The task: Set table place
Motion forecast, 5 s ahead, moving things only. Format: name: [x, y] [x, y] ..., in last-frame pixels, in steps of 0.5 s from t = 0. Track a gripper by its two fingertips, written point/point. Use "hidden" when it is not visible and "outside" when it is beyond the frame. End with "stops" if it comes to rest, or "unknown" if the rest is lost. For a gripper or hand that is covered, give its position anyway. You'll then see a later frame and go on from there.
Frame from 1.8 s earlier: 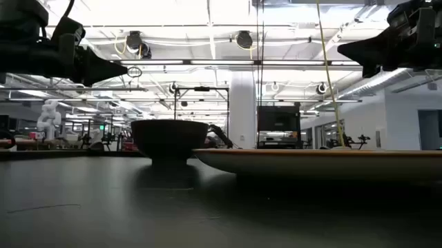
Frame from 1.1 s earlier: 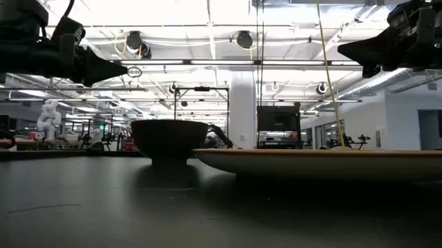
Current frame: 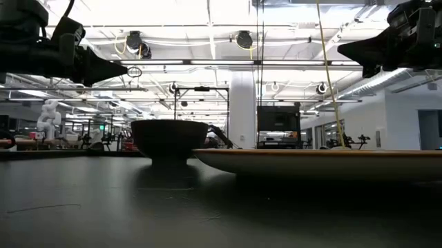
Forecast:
left gripper: [128, 70]/[126, 72] [128, 70]/[126, 72] [128, 70]/[126, 72] [128, 70]/[126, 72] [128, 70]/[126, 72] [128, 70]/[126, 72] [128, 69]/[126, 71] [127, 63]/[126, 65] [126, 52]/[125, 54] [130, 52]/[129, 54] [141, 66]/[140, 68]

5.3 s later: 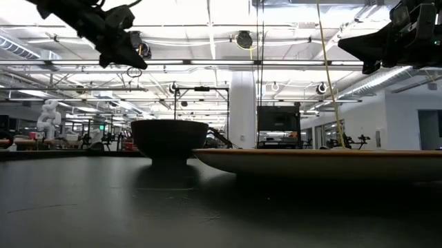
left gripper: [146, 66]/[145, 68] [154, 73]/[153, 74] [154, 82]/[153, 83] [154, 91]/[154, 92] [156, 99]/[158, 100] [158, 105]/[160, 105] [160, 110]/[162, 111] [162, 118]/[163, 118] [163, 126]/[164, 127] [164, 135]/[165, 136] [165, 139]/[166, 140]

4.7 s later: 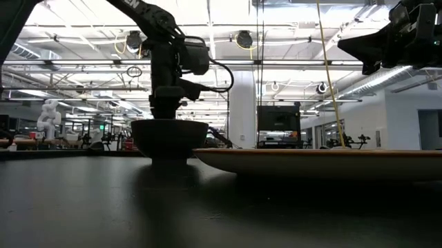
dark green bowl: [169, 141] [169, 141] [171, 141] [174, 130] [178, 121] [174, 113] [167, 72] [161, 55] [154, 49] [148, 40] [148, 35]
left gripper: [164, 138]/[166, 139] [165, 139]/[166, 140] [166, 137]/[167, 138] [170, 125]/[171, 126] [174, 114]/[175, 115] [171, 107]/[172, 108] [164, 73]/[165, 75] [160, 58]/[161, 60] [153, 53]/[155, 55] [148, 46]/[150, 48] [148, 43]/[150, 45]

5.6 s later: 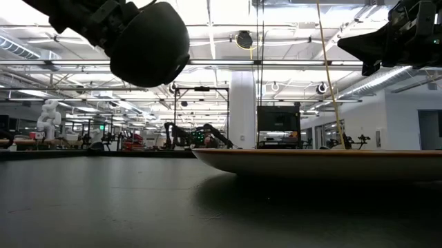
dark green bowl: [150, 45] [152, 33] [170, 20] [179, 18] [209, 24] [243, 34] [252, 29] [270, 54] [267, 68] [265, 81] [265, 94]
left gripper: [152, 55]/[153, 57] [156, 45]/[157, 47] [173, 35]/[174, 37] [181, 35]/[181, 37] [206, 42]/[206, 45] [233, 52]/[233, 54] [241, 47]/[240, 50] [256, 68]/[254, 71] [256, 77]/[254, 80] [257, 86]/[255, 89] [258, 95]/[255, 98]

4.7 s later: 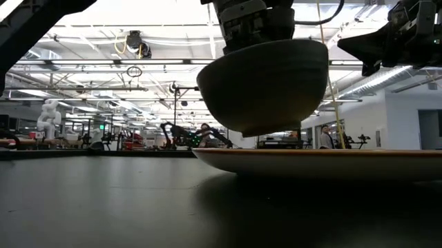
dark green bowl: [264, 87] [266, 100] [268, 112] [272, 122] [281, 124] [292, 126] [304, 125] [308, 120] [308, 123] [300, 114] [294, 115]
left gripper: [257, 90]/[255, 92] [258, 99]/[256, 101] [259, 108]/[257, 111] [261, 115]/[259, 117] [268, 117]/[265, 119] [278, 119]/[274, 121] [287, 120]/[284, 122] [289, 118]/[285, 120] [290, 120]/[285, 121] [283, 121]/[280, 122] [280, 122]/[276, 124]

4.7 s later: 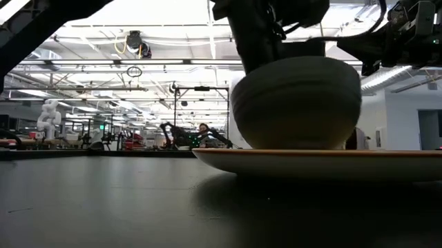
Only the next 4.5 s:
dark green bowl: [296, 110] [292, 118] [288, 125] [289, 126] stops
left gripper: [281, 121]/[278, 123] [279, 123]/[275, 125] [279, 125]/[272, 126] [284, 127]/[271, 128] [290, 128]/[271, 130] [285, 127]/[267, 130] [278, 89]/[265, 93] [274, 39]/[264, 45] outside outside

